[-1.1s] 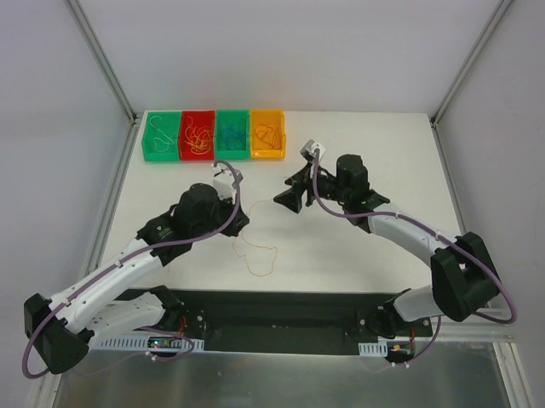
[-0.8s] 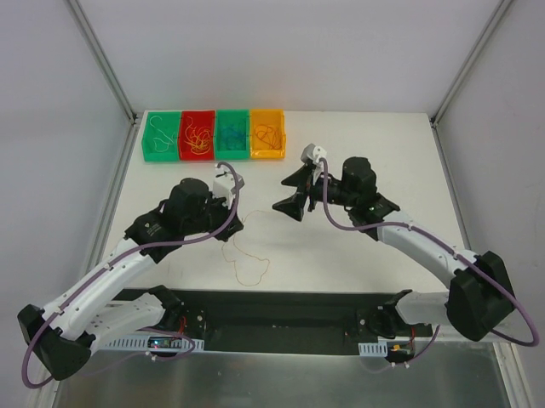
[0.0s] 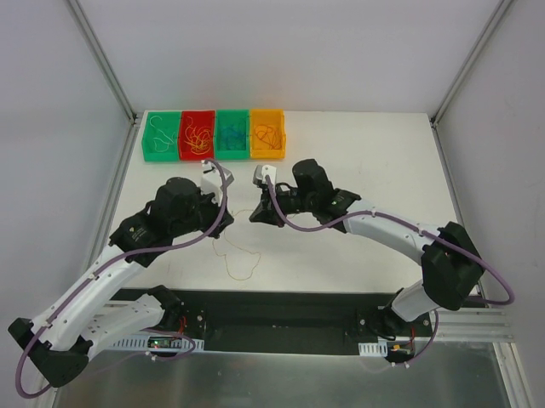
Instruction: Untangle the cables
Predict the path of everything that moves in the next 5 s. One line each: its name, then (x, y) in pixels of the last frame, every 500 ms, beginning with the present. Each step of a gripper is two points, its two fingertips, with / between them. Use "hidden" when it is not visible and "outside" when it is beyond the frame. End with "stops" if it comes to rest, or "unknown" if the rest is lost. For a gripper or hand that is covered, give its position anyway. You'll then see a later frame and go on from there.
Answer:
thin yellow cable: (235, 248) (238, 218) (240, 207) (239, 206) (237, 205) (240, 202) (242, 192) (239, 189) (238, 189) (237, 190) (230, 191)
robot's left gripper: (232, 217)/(233, 218) (225, 189)/(226, 189) (224, 186)/(225, 185) (226, 183)/(227, 183) (221, 185)/(222, 185) (194, 190)/(223, 182) (218, 210)/(241, 212) (232, 197)/(248, 201) (236, 195)/(245, 197) (231, 194)/(244, 197) (237, 193)/(238, 193)
robot's right gripper: (250, 219)/(250, 219) (235, 212)/(236, 211) (237, 217)/(249, 192) (225, 232)/(236, 206) (228, 212)/(228, 212) (230, 205)/(230, 205) (230, 185)/(230, 185) (228, 184)/(228, 184) (227, 184)/(227, 184) (226, 185)/(226, 185) (228, 181)/(229, 184)

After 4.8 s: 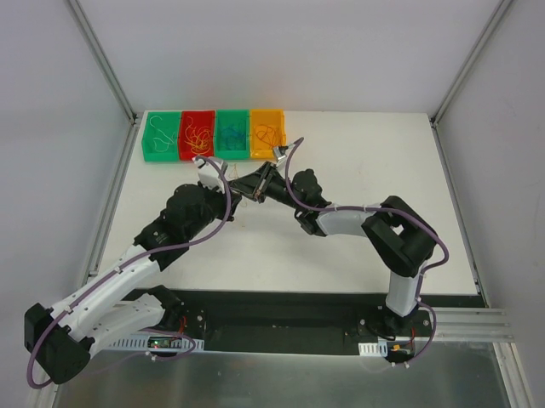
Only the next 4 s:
thin yellow cable: (237, 192) (217, 189) (204, 152) (200, 145) (197, 141) (198, 142) (199, 142) hidden hidden
robot's left gripper: (238, 193)/(239, 194) (224, 183)/(225, 183) (207, 142)/(207, 142) (203, 131)/(203, 131) (195, 130)/(195, 130) (200, 134)/(201, 134) (191, 127)/(205, 127) (179, 115)/(202, 112) (204, 164)/(229, 167)
robot's right gripper: (227, 184)/(227, 184) (251, 169)/(256, 176) (290, 166)/(302, 169) (293, 172)/(306, 174) (292, 175)/(305, 177) (289, 174)/(302, 177) (288, 174)/(301, 177) (292, 180)/(310, 181) (330, 199)/(357, 196)

